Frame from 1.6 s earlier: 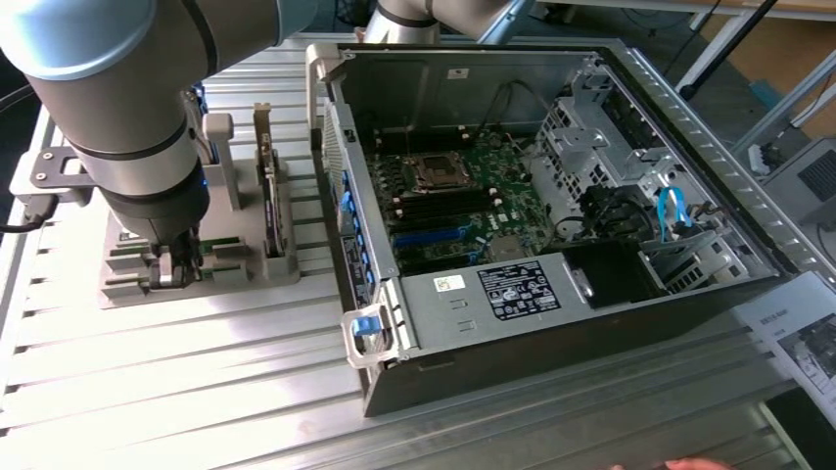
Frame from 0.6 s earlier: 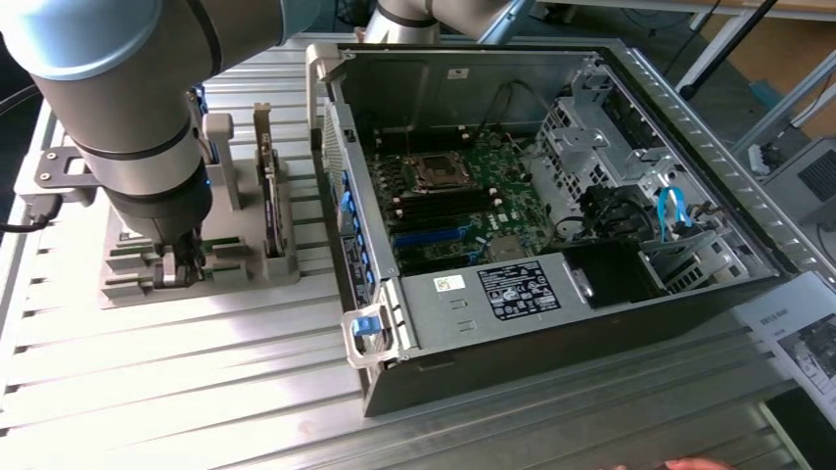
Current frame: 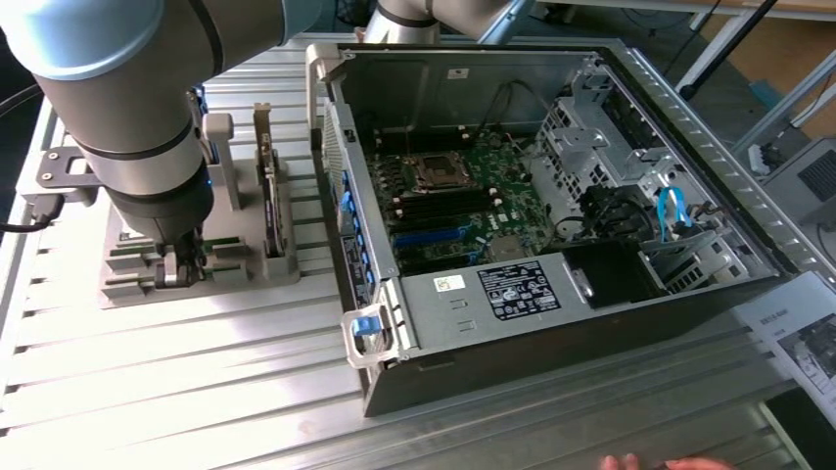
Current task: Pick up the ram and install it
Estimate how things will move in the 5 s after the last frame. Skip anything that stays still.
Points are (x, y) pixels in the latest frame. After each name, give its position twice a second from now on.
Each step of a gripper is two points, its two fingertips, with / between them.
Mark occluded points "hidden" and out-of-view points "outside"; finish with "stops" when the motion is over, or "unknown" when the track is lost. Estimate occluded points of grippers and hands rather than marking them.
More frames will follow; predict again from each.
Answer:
black robot gripper: (193, 281)/(195, 265) (193, 280)/(195, 266) (193, 278)/(194, 268) (193, 275)/(193, 270) (193, 275)/(193, 270) (193, 275)/(193, 270) (192, 273)/(192, 269) (192, 271)/(192, 267) (192, 269)/(192, 265) stops

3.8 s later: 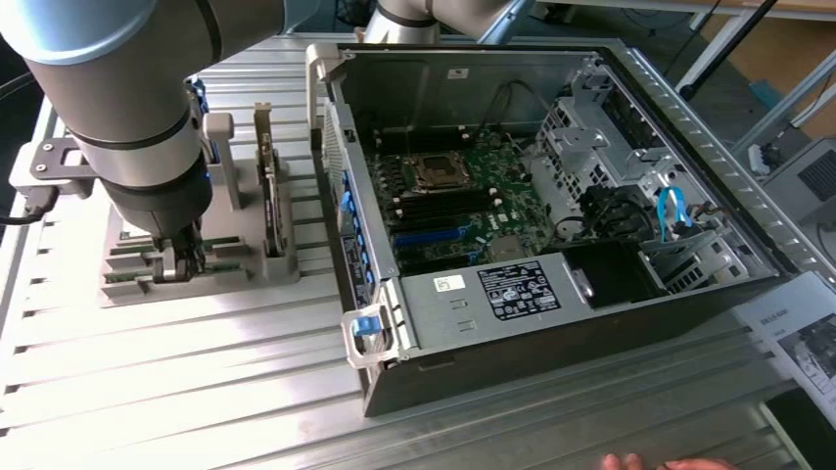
green RAM stick: (172, 272) (172, 269) (171, 266) (171, 264) (170, 261) (169, 257) (167, 252) (164, 247) (162, 241) (160, 235) (157, 228)
black robot gripper: (192, 270)/(192, 266) (191, 267)/(191, 263) (191, 264)/(191, 260) (190, 261)/(190, 257) (190, 258)/(190, 254) (188, 255)/(188, 251) (187, 251)/(187, 247) (186, 244)/(186, 240) (184, 238)/(184, 234) (182, 233)/(182, 229) (181, 227)/(181, 223)

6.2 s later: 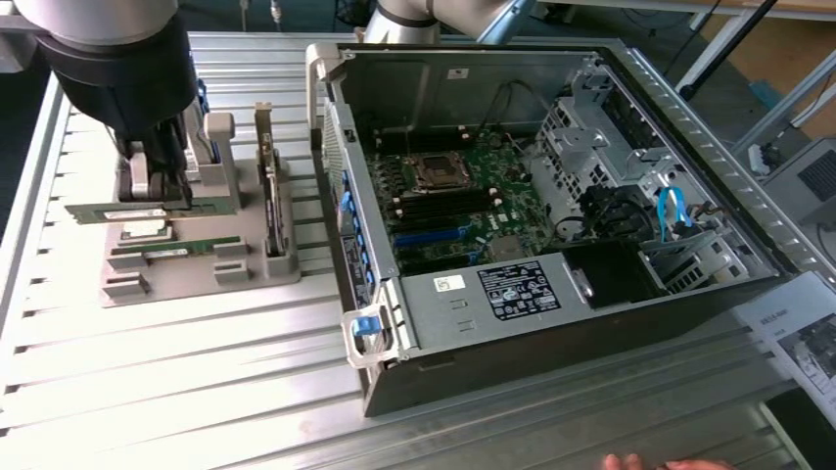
green RAM stick: (150, 209) (148, 202) (145, 194) (143, 187) (139, 176) (136, 166) (133, 157) (130, 149) (129, 145) stops
black robot gripper: (176, 208)/(176, 204) (175, 199)/(175, 196) (173, 192)/(173, 188) (171, 184)/(171, 180) (169, 173)/(169, 169) (166, 163)/(167, 159) (164, 153)/(165, 149) (162, 145)/(164, 141) (161, 141)/(163, 137) stops

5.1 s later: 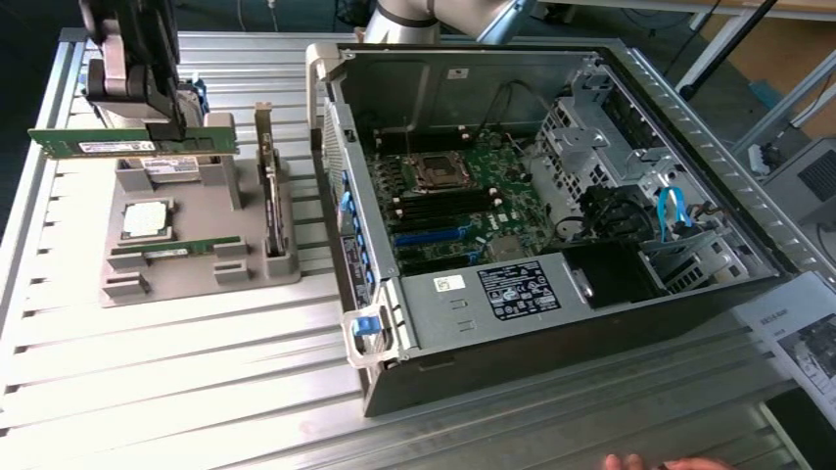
green RAM stick: (133, 142) (150, 141) (166, 140) (179, 139) (193, 139) (206, 138) (217, 138) (229, 138) (241, 137) (255, 136) (268, 136)
black robot gripper: (166, 138)/(167, 134) (182, 137)/(183, 133) (197, 136)/(199, 132) (210, 135)/(212, 131) (223, 135)/(225, 131) (236, 134)/(237, 130) (247, 134)/(248, 130) (258, 134)/(260, 130) (269, 133)/(271, 129) (284, 132)/(285, 128) (297, 132)/(298, 128)

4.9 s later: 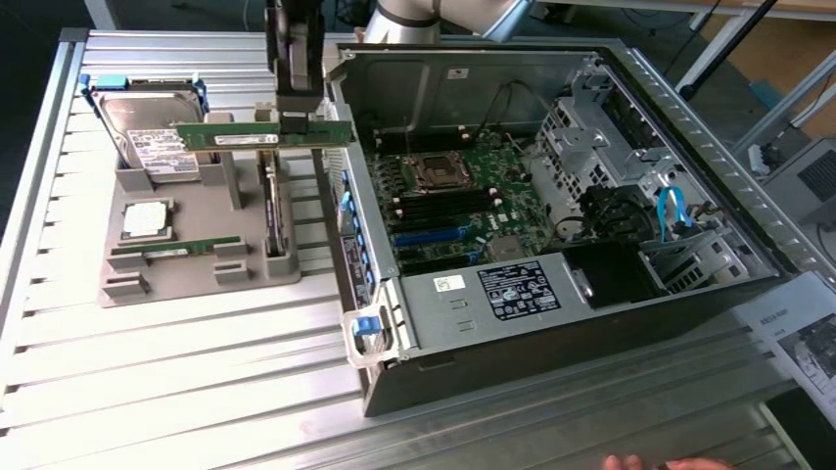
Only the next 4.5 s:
green RAM stick: (265, 136) (279, 135) (293, 134) (304, 133) (316, 133) (328, 132) (341, 131) (355, 131) (370, 130) (378, 129)
black robot gripper: (294, 132)/(295, 128) (308, 131)/(309, 127) (321, 131)/(323, 127) (333, 130)/(334, 126) (344, 129)/(345, 125) (357, 128)/(357, 124) (370, 128)/(370, 124) (383, 128)/(383, 124) (399, 127)/(399, 123) (406, 127)/(406, 123)

